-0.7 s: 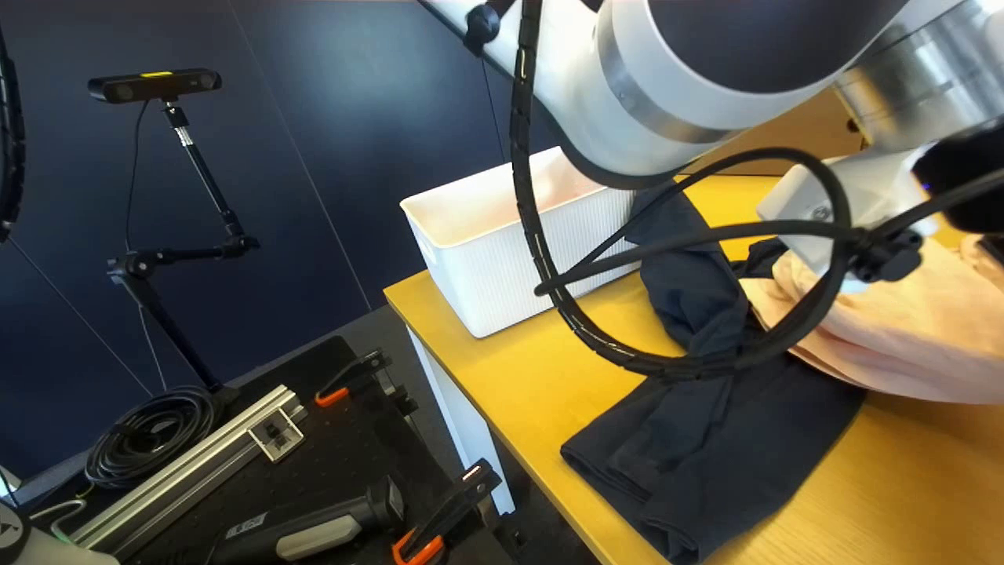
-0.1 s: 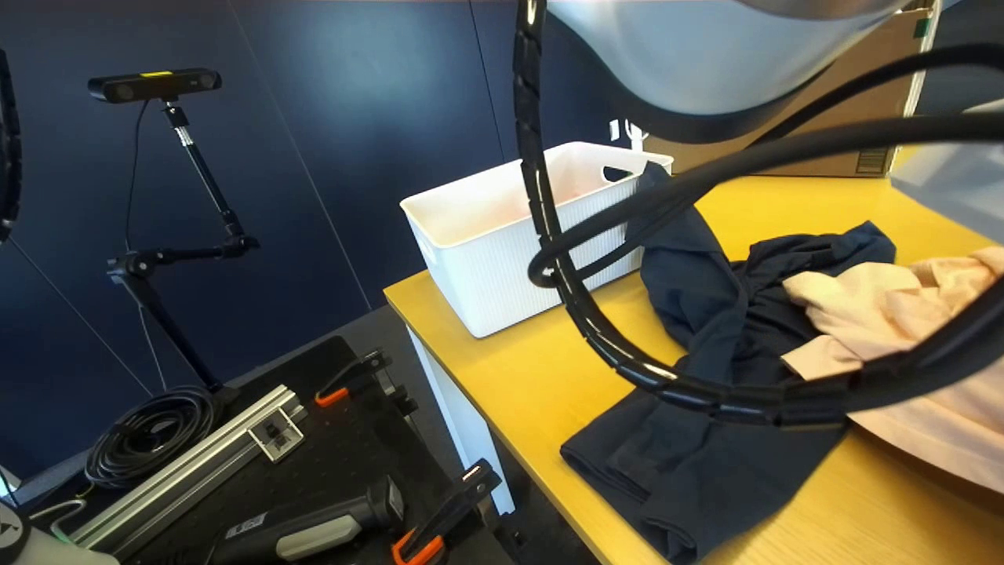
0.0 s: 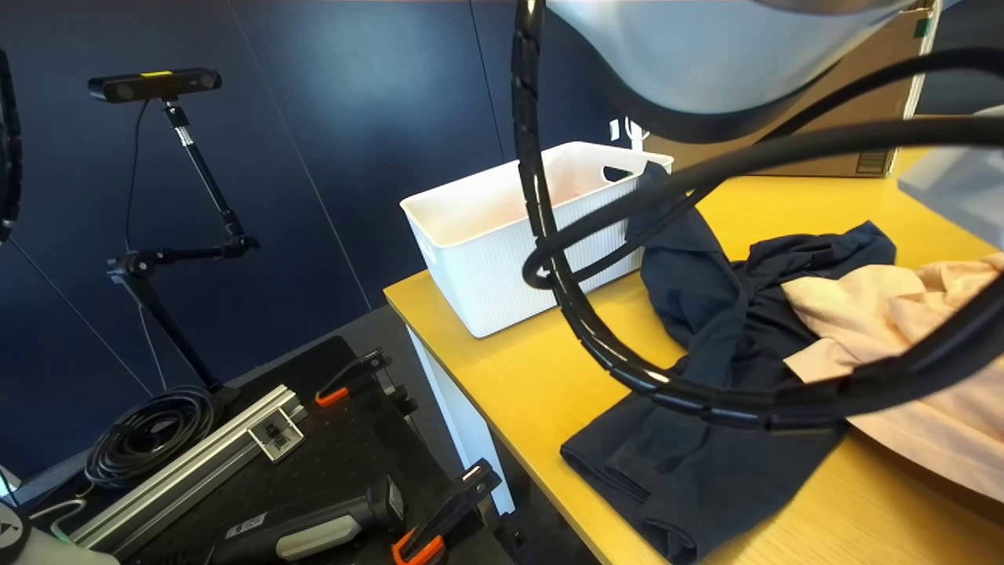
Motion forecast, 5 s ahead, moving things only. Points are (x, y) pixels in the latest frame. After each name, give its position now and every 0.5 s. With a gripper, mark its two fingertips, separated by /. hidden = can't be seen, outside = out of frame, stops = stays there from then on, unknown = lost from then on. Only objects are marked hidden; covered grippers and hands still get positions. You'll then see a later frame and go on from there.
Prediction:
peach garment: (924, 361) (925, 381) (926, 392) stops
gripper: outside outside outside (838, 346)/(812, 311) (746, 351)/(712, 314) (713, 371)/(668, 332) (705, 409)/(655, 366) (719, 435)/(667, 388) (752, 444)/(694, 393) (764, 433)/(708, 388) (739, 412)/(718, 396)

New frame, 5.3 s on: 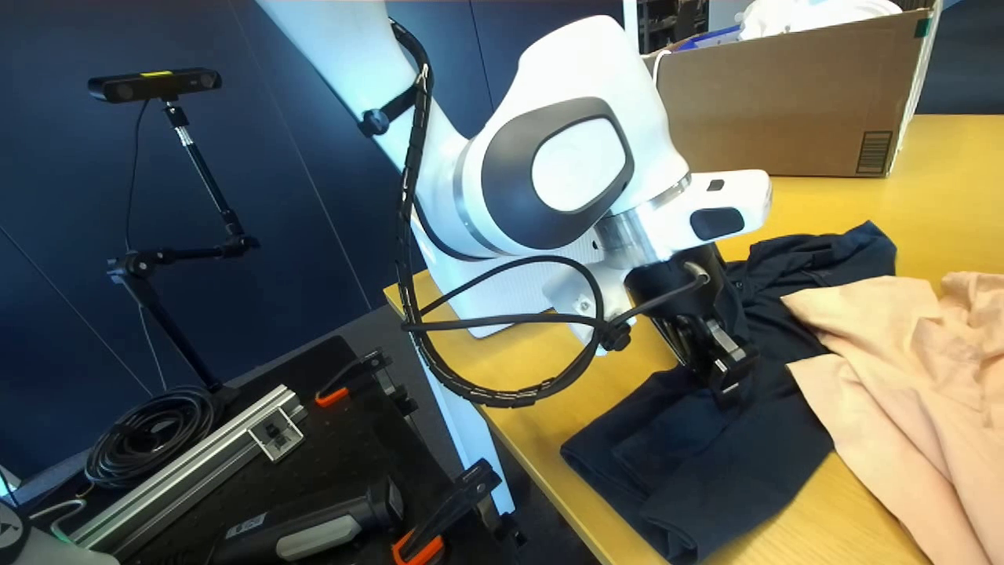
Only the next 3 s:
dark navy garment: (726, 377) (724, 375) (712, 370) (682, 339) (660, 323) (656, 333) (657, 339)
gripper: (730, 405)/(726, 403) (713, 380)/(711, 378) (646, 296)/(644, 295) (562, 253)/(561, 252) (526, 266)/(524, 265) (522, 254)/(512, 252) (547, 253)/(513, 247)

